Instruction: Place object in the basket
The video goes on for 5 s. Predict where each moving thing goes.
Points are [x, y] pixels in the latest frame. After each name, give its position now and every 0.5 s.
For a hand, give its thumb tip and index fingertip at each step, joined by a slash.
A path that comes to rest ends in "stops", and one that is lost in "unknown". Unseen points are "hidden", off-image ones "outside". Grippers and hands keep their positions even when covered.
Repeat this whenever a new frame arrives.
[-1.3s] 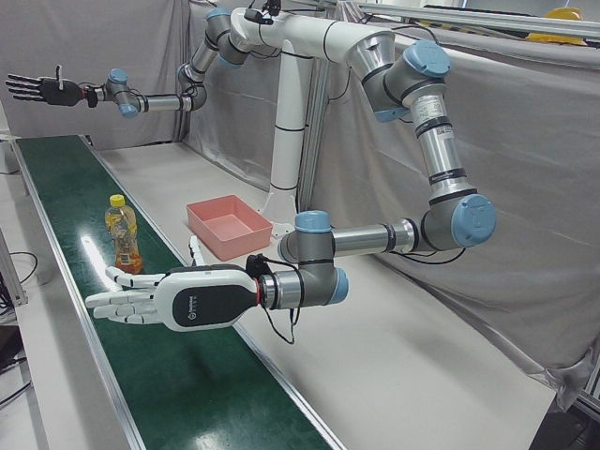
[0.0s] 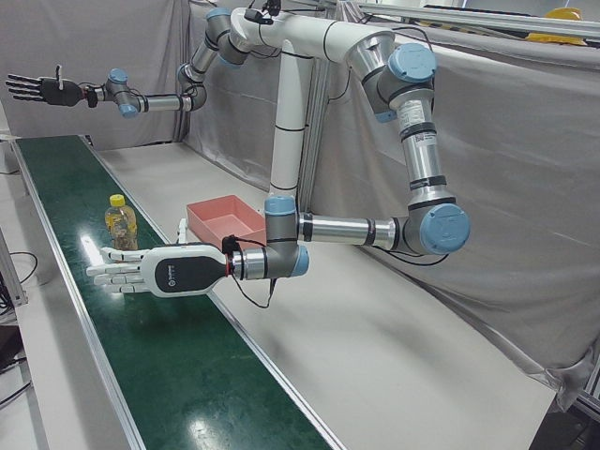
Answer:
yellow-capped drink bottle: [123, 235] [123, 235] [123, 235] [123, 235] [122, 234] [124, 225] [130, 215] [161, 201] [193, 188] [213, 192] [224, 211]
right robot hand: [183, 219]/[101, 250] [166, 212]/[87, 239] [155, 208]/[81, 232] [150, 207]/[82, 230] [142, 201]/[85, 222] [133, 195]/[91, 210] [130, 189]/[101, 197] [162, 180]/[138, 187] [194, 170]/[175, 176] [216, 169]/[193, 178] [230, 173]/[197, 191]

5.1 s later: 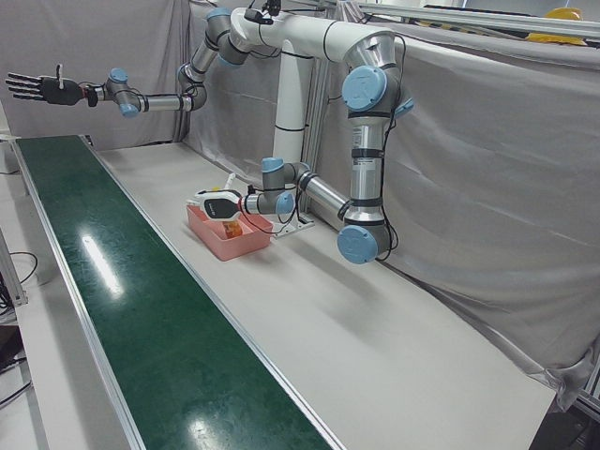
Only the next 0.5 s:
yellow-capped drink bottle: [227, 215] [243, 229]

